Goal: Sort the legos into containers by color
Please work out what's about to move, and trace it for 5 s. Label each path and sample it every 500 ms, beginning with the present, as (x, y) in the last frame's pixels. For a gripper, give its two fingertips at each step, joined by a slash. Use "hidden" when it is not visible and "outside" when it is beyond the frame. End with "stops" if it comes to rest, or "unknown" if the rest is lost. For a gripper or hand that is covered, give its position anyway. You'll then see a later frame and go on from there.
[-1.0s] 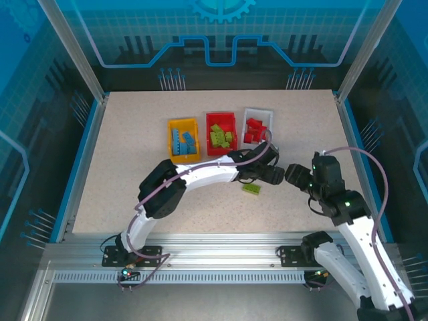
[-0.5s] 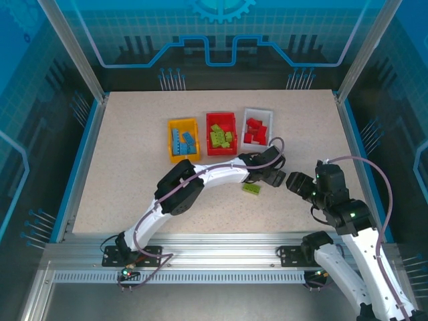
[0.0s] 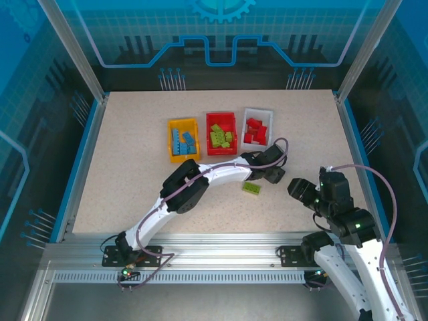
robot's left gripper: (265, 165)/(277, 174) (261, 163)/(271, 170) (199, 132)/(212, 133) (173, 136)/(185, 135) (176, 134)/(189, 133) (182, 128)/(194, 126) (207, 191)/(219, 192) stops
robot's right gripper: (293, 184)/(307, 192) (291, 184)/(306, 192) (249, 182)/(263, 181) (206, 170)/(220, 165) (206, 168)/(220, 163) (236, 177)/(254, 175) (249, 198)/(268, 192) (248, 181)/(263, 177) (247, 178)/(265, 173) (248, 184)/(265, 175) (251, 179)/(257, 177)

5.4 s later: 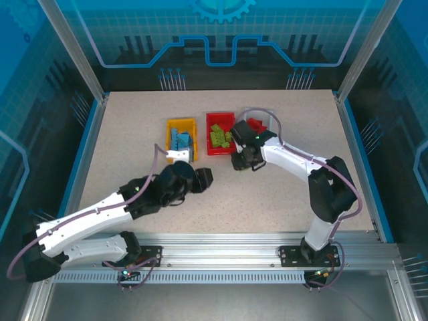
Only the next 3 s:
robot's left gripper: (198, 174)/(210, 173) (193, 151)/(205, 148) (194, 154)/(206, 151) (181, 152)/(193, 149) (139, 173)/(160, 162) (123, 170)/(147, 164) (132, 152)/(155, 149)
robot's right gripper: (238, 165)/(244, 163) (214, 133)/(220, 133) (210, 127)/(221, 127) (224, 128)/(237, 127) (281, 161)/(307, 166) (294, 166)/(319, 170) (282, 154)/(305, 153)

